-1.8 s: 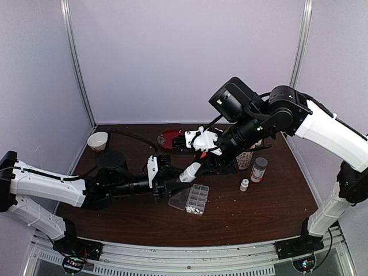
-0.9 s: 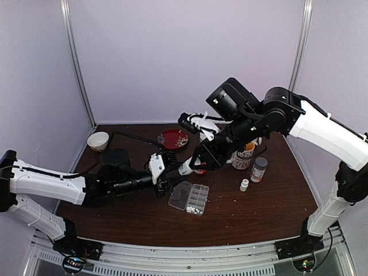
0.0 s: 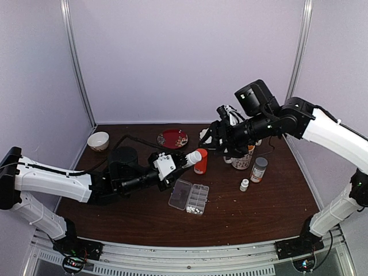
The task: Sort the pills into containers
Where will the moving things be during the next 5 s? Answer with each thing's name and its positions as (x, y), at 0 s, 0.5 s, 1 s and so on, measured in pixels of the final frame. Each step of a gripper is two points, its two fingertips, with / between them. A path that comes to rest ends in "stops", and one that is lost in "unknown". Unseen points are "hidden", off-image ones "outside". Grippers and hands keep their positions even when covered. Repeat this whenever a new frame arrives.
white pill bottle: (191, 159) (194, 164) (195, 168) (194, 168) (193, 168) (192, 164) (195, 155) (196, 153) (198, 157) (200, 167) (201, 172)
robot's left gripper: (185, 158)/(189, 167) (190, 163)/(193, 172) (192, 168)/(195, 178) (192, 168)/(194, 178) (192, 168)/(194, 179) (189, 164)/(192, 174) (188, 153)/(191, 163) (189, 146)/(193, 156) (194, 159)/(198, 169) (198, 172)/(200, 183) (198, 172)/(199, 182)
robot's right gripper: (199, 145)/(215, 153) (215, 153)/(221, 139) (199, 177)/(196, 157) (201, 172)/(199, 156) (200, 171)/(199, 161) (196, 165)/(200, 159) (196, 154)/(203, 156) (206, 134)/(220, 144) (219, 156)/(225, 138) (210, 173)/(207, 149) (206, 177)/(203, 159)

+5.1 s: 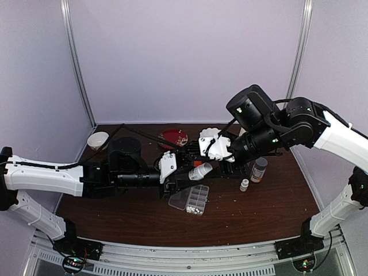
white pill bottle: (200, 172) (200, 172) (200, 171) (200, 171) (200, 171) (199, 172) (203, 170) (208, 167) (193, 177) (176, 188) (159, 199)
robot's left gripper: (197, 171)/(199, 182) (197, 171)/(199, 182) (197, 171)/(199, 182) (197, 171)/(199, 182) (197, 171)/(199, 181) (197, 170)/(199, 181) (191, 156)/(199, 187) (165, 150)/(179, 179) (113, 144)/(136, 154) (90, 149)/(115, 154) (91, 153)/(116, 160)
robot's right gripper: (206, 176)/(204, 162) (206, 177)/(204, 160) (207, 174)/(206, 159) (207, 174)/(205, 158) (206, 172)/(205, 161) (205, 172)/(205, 162) (205, 168)/(207, 159) (213, 168)/(216, 160) (174, 175)/(178, 169) (161, 193)/(165, 187) (157, 200)/(162, 192)

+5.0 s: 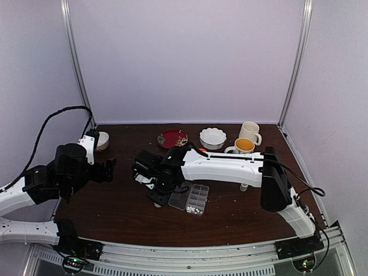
white pill bottle: (158, 200) (157, 200) (157, 200) (157, 200) (157, 200) (158, 197) (140, 171) (138, 169) stops
robot's left gripper: (91, 154)/(116, 160) (101, 163)/(124, 171) (136, 179)/(156, 189) (146, 188)/(165, 196) (147, 195)/(162, 202) (153, 195)/(159, 197) (135, 167)/(142, 169) (130, 165)/(141, 168) (128, 147)/(147, 152) (156, 140)/(174, 148) (152, 130)/(170, 139)
robot's right gripper: (156, 201)/(163, 191) (153, 184)/(164, 170) (194, 144)/(219, 131) (224, 140)/(250, 133) (225, 139)/(251, 132) (225, 140)/(251, 133) (223, 145)/(249, 136) (217, 152)/(241, 142) (218, 145)/(242, 137) (227, 162)/(244, 156) (236, 180)/(247, 177)

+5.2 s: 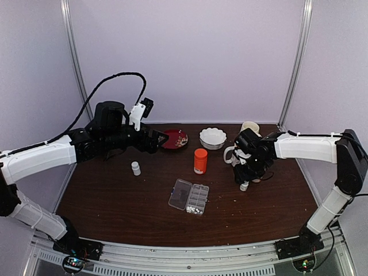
grey-capped bottle with orange label: (259, 170) (259, 170) (259, 170) (259, 170) (259, 170) (259, 170) (259, 170) (259, 167) (256, 152) (227, 148) (200, 145)
robot's left gripper: (150, 128)/(168, 137) (150, 127)/(168, 137) (150, 128)/(168, 138) (151, 129)/(169, 138) (151, 129)/(169, 139) (151, 129)/(169, 139) (151, 129)/(169, 139) (151, 130)/(169, 140) (154, 130)/(171, 142) (171, 132)/(185, 159) (181, 140)/(192, 168)
robot's right gripper: (237, 181)/(247, 178) (238, 179)/(249, 176) (240, 179)/(249, 175) (240, 180)/(249, 176) (248, 155)/(263, 151) (252, 161)/(269, 158) (254, 163)/(267, 160) (256, 163)/(267, 161) (253, 142)/(265, 140) (218, 138)/(227, 135) (207, 135)/(215, 132)

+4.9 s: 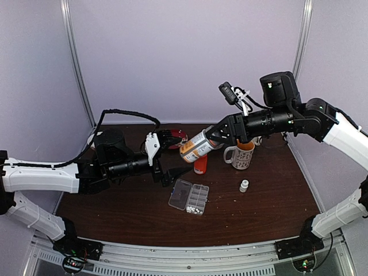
grey-capped bottle with orange label: (201, 145) (199, 144) (200, 145) (203, 149) (202, 147) (201, 144) (202, 143) (202, 146) (204, 151) (205, 156) (206, 159)
robot's left gripper: (181, 140)/(192, 168) (184, 143)/(192, 164) (186, 146)/(192, 163) (190, 152)/(193, 169) (188, 143)/(195, 172) (191, 137)/(201, 166) (197, 146)/(201, 157) (197, 148)/(201, 163) (198, 151)/(201, 166) (201, 160)/(201, 175) (204, 166)/(203, 180)
robot's right gripper: (208, 135)/(215, 132) (206, 134)/(214, 131) (207, 136)/(214, 132) (211, 144)/(212, 131) (206, 141)/(208, 128) (207, 135)/(212, 126) (209, 138)/(215, 125) (214, 145)/(219, 130) (213, 148)/(215, 137) (219, 160)/(214, 141) (226, 174)/(213, 139)

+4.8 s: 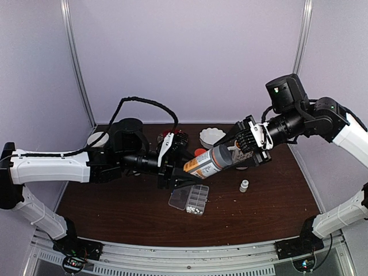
grey-capped bottle with orange label: (208, 162) (203, 152) (199, 147) (199, 148) (199, 150) (202, 158) (204, 162) (205, 157) (204, 154) stops
robot's left gripper: (204, 166)/(202, 180) (197, 154)/(198, 169) (191, 146)/(195, 162) (191, 147)/(195, 163) (192, 150)/(195, 165) (195, 157)/(197, 173) (198, 159)/(199, 175) (198, 157)/(199, 173) (197, 155)/(199, 170) stops
robot's right gripper: (224, 167)/(215, 146) (239, 169)/(234, 126) (210, 149)/(219, 144) (209, 144)/(219, 145) (210, 148)/(217, 145) (219, 163)/(213, 144) (226, 176)/(216, 138) (239, 137)/(245, 113) (221, 131)/(231, 133) (214, 147)/(225, 148) (213, 148)/(220, 148)

